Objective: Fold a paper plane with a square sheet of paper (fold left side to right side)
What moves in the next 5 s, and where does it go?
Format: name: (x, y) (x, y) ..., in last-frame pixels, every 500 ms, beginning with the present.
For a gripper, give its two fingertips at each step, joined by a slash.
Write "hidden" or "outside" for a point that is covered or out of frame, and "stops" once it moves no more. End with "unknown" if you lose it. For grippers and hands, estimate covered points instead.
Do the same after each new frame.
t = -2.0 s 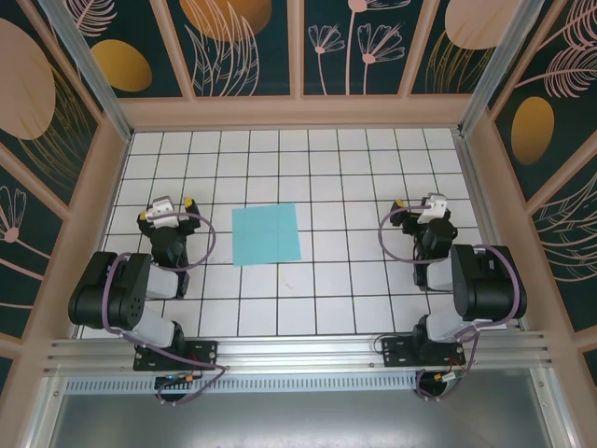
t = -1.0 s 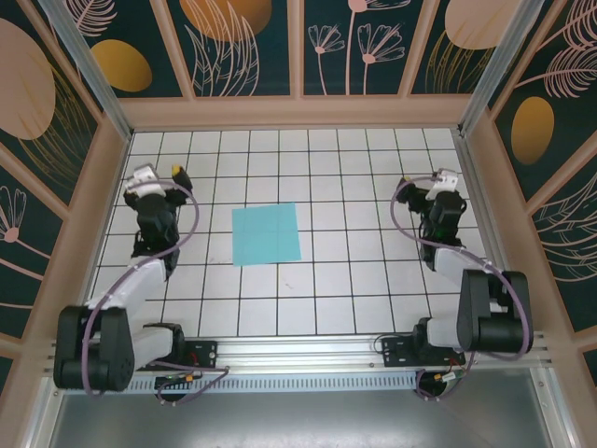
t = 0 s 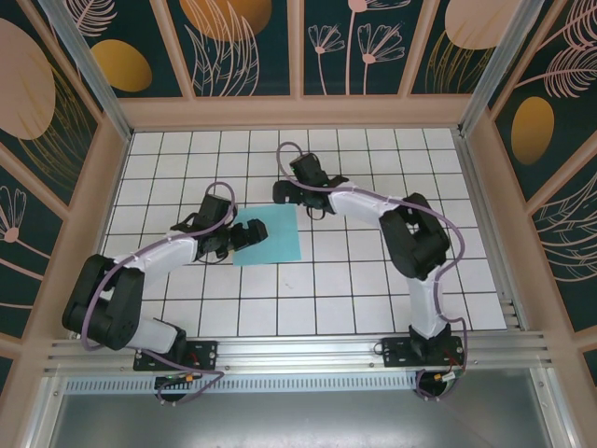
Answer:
light blue square paper: (266, 234) (266, 234) (266, 234) (266, 234) (267, 234) (293, 219) (349, 185) (343, 175) (320, 178) (323, 183) (309, 223)
robot's left gripper: (237, 245)/(263, 234) (239, 251)/(265, 240) (239, 251)/(265, 240) (239, 251)/(265, 240) (238, 248)/(264, 238) (228, 230)/(256, 220) (238, 182)/(264, 176) (275, 160)/(289, 166) (288, 161)/(294, 170) (292, 172)/(292, 172) (287, 213)/(287, 213)
robot's right gripper: (280, 193)/(310, 194) (267, 209)/(296, 206) (266, 213)/(293, 209) (265, 221)/(283, 219) (272, 226)/(282, 227) (284, 218)/(290, 219) (334, 177)/(338, 178) (338, 165)/(340, 163) (326, 170)/(326, 167) (337, 163)/(343, 160) (362, 186)/(379, 193)

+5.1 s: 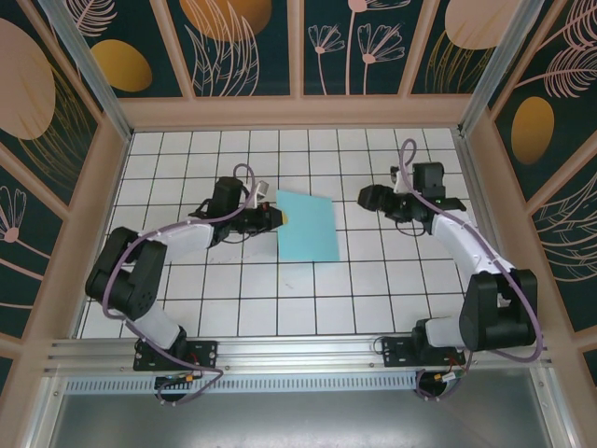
light blue square paper: (307, 229) (307, 231) (306, 231) (307, 230) (312, 228) (316, 227) stops
robot's left gripper: (286, 220)/(286, 220) (284, 223)/(284, 223) (283, 223)/(283, 223) (283, 223)/(293, 218) (297, 216)/(306, 211) (303, 218)/(312, 213) (304, 218)/(313, 212) (298, 215)/(310, 209) (297, 222)/(312, 217) (299, 225)/(313, 222) (300, 225)/(315, 222)
robot's right gripper: (359, 198)/(377, 206) (334, 217)/(349, 223) (315, 217)/(331, 223) (316, 218)/(331, 224) (314, 217)/(329, 223) (322, 204)/(334, 212) (313, 206)/(320, 212) (317, 212)/(318, 212) (328, 215)/(329, 216) (329, 212)/(337, 215) (343, 205)/(352, 209)

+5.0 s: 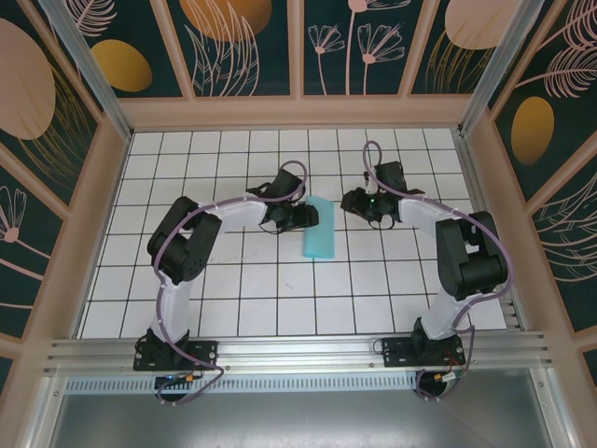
robot's right gripper: (343, 205)/(352, 209) (344, 209)/(353, 214) (339, 212)/(346, 215) (332, 220)/(336, 222) (343, 213)/(347, 215) (342, 212)/(346, 214) (341, 212)/(345, 215) (341, 213)/(345, 215) (341, 213)/(345, 215) (332, 220)/(335, 222) (329, 226)/(331, 227)

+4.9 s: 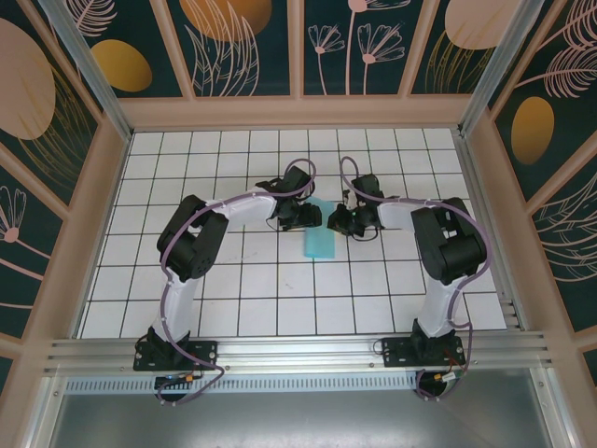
robot's left gripper: (300, 226)/(316, 224) (295, 216)/(311, 213) (316, 223)/(325, 222) (311, 229)/(318, 228) (311, 230)/(318, 228) (311, 230)/(318, 228) (311, 230)/(319, 230) (313, 239)/(320, 240) (315, 248)/(322, 249) (315, 257)/(322, 259) (310, 245)/(318, 246)
robot's right gripper: (329, 227)/(331, 228) (329, 227)/(331, 227) (328, 226)/(330, 227) (328, 226)/(330, 227) (331, 213)/(333, 214) (317, 211)/(318, 212) stops

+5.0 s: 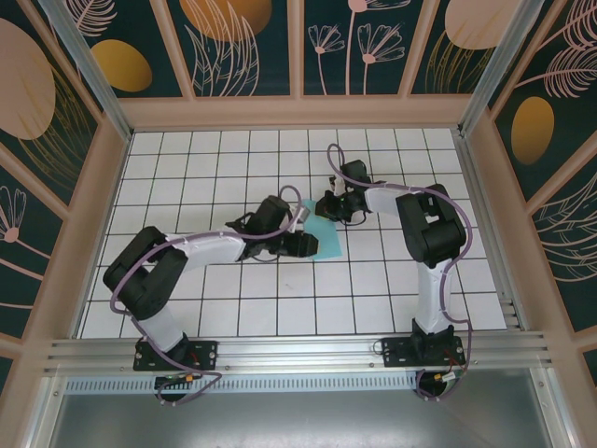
robot's left gripper: (310, 249)/(318, 249) (317, 240)/(325, 239) (316, 241)/(324, 241) (316, 241)/(323, 240) (316, 240)/(323, 240) (316, 240)/(323, 240) (315, 235)/(326, 234) (314, 225)/(325, 224) (310, 223)/(322, 221) (300, 195)/(312, 192) (290, 189)/(303, 185)
robot's right gripper: (316, 214)/(318, 215) (316, 214)/(318, 215) (319, 198)/(326, 201) (333, 238)/(334, 238) (332, 251)/(333, 252) (334, 243)/(336, 243) stops

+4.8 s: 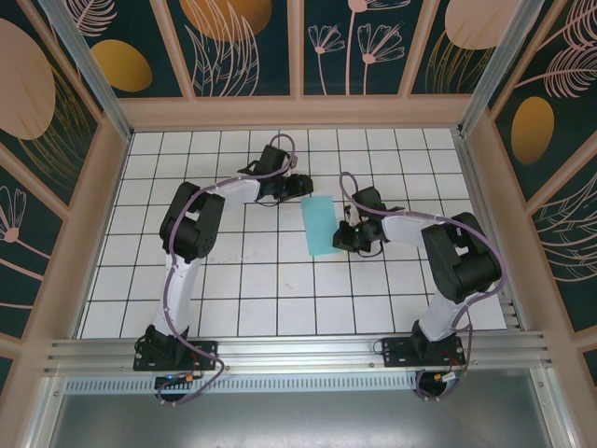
robot's left gripper: (298, 192)/(310, 188) (281, 187)/(295, 183) (287, 223)/(301, 221) (287, 222)/(302, 219) (287, 222)/(302, 219) (289, 219)/(304, 218) (310, 232)/(326, 240) (321, 239)/(342, 252) (319, 235)/(344, 249) (323, 236)/(337, 244) (328, 239)/(331, 241)
robot's right gripper: (336, 246)/(337, 246) (340, 225)/(348, 228) (330, 202)/(342, 206) (323, 195)/(333, 198) (323, 199)/(330, 202) (325, 210)/(331, 213) stops

